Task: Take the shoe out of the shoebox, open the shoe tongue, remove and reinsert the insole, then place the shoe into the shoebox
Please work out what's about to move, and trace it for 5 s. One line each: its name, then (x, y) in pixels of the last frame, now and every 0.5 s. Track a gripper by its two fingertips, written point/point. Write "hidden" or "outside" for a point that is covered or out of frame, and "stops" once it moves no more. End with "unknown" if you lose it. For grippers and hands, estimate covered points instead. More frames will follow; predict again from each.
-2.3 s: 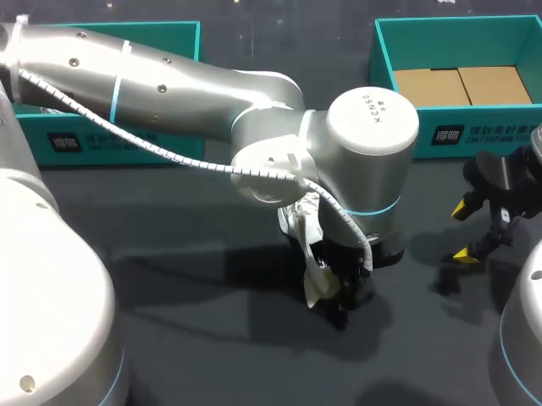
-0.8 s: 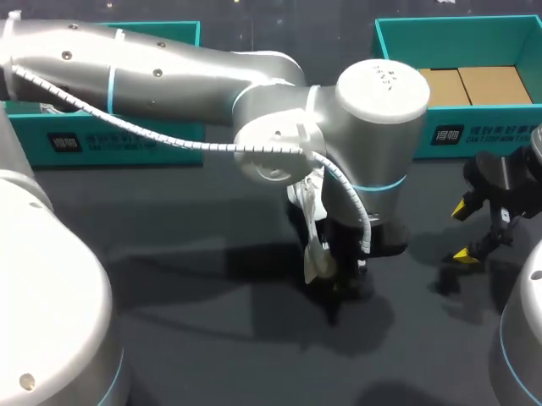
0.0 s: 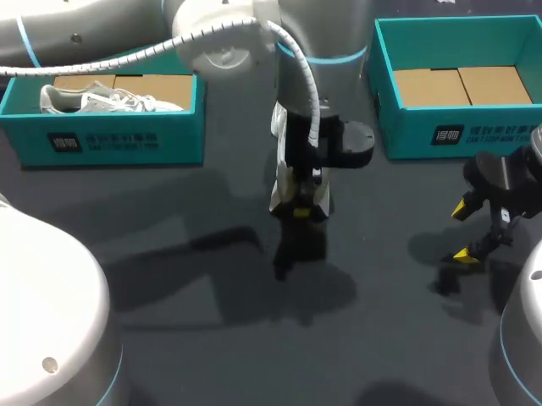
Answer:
beige and white sneaker: (302, 154) (262, 101) (246, 82) (234, 72) (186, 30) (132, 12) (91, 6) (75, 4) (70, 4) (61, 3) (81, 3)
robot's left gripper: (300, 206)/(300, 213) (251, 147)/(250, 153) (233, 130)/(231, 135) (225, 125)/(223, 130) (167, 63)/(165, 68) (112, 35)/(110, 39) (71, 11)/(69, 15) (57, 3)/(55, 6) (40, 3)/(36, 7) outside/(10, 1) outside/(10, 0)

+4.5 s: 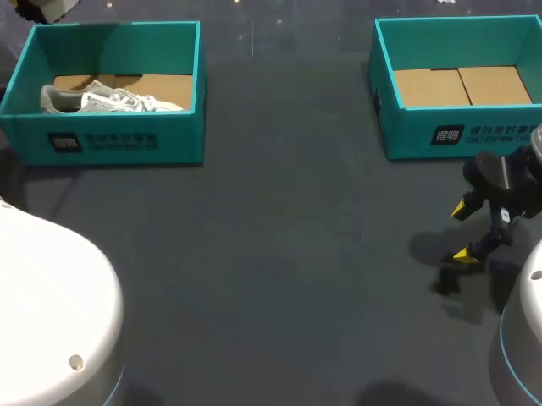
beige and white sneaker: (61, 3) (81, 3) (89, 10) (96, 18) (103, 26) (108, 39) (113, 49) (116, 55) (119, 60) (122, 66) (125, 70)
robot's left gripper: outside/(10, 1) outside/(10, 0) (19, 6)/(11, 6) (26, 19)/(18, 18) (31, 24)/(22, 22) (39, 35)/(31, 34) (44, 45)/(37, 43) (52, 50)/(44, 48) (54, 53)/(46, 52) (59, 61)/(52, 60) (62, 65)/(55, 64)

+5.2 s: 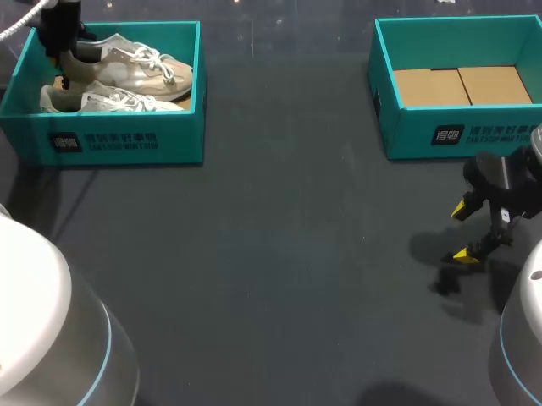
robot's left gripper: (63, 67)/(56, 65) (65, 71)/(58, 70) (65, 76)/(58, 75) (74, 76)/(51, 72) (81, 58)/(49, 56) (73, 42)/(39, 42) (59, 60)/(18, 59) (56, 79)/(12, 80) (63, 88)/(21, 88) (64, 96)/(23, 96) (66, 101)/(26, 101)

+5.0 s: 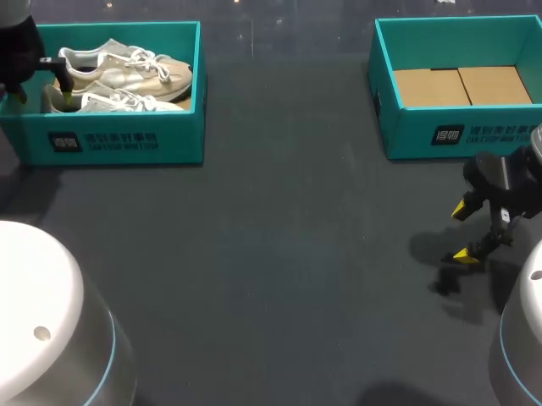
white sneaker with navy patch: (112, 113) (112, 113) (112, 113) (112, 113) (113, 113) (113, 113) (116, 111) (113, 102) (106, 91) (98, 73) (92, 45)
robot's left gripper: (66, 101)/(26, 101) (69, 105)/(30, 105) (72, 103)/(32, 102) (70, 109)/(36, 107) (67, 114)/(35, 112) (67, 116)/(40, 114) (55, 114)/(46, 113) (48, 111)/(43, 111) (40, 98)/(35, 98) (28, 74)/(23, 74) (17, 48)/(11, 48)

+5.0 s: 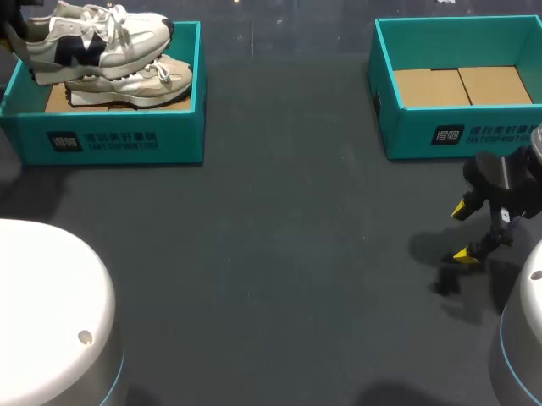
white sneaker with navy patch: (92, 45) (92, 48) (96, 60) (113, 89) (156, 156) (202, 186) (248, 208) (282, 228) (307, 248) (318, 261) (326, 268)
robot's left gripper: (17, 48)/(11, 48) (9, 49)/(2, 48) (6, 62)/outside (17, 78)/(10, 78) (65, 142)/(58, 141) (100, 189)/(94, 187) (156, 199)/(150, 198) (201, 212)/(196, 211) (223, 226)/(217, 225) (235, 237)/(230, 236) (245, 245)/(240, 244)

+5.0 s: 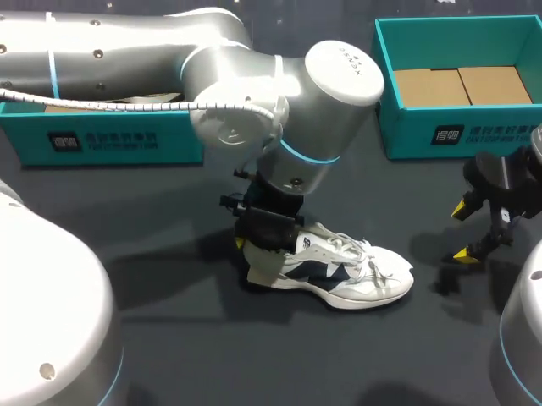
robot's left gripper: (245, 245)/(240, 244) (250, 251)/(245, 250) (263, 255)/(239, 250) (280, 229)/(228, 225) (250, 200)/(194, 208) (229, 189)/(177, 207) (188, 192)/(145, 219) (178, 195)/(143, 229) (167, 210)/(138, 247) (168, 214)/(144, 251) (158, 225)/(143, 265)

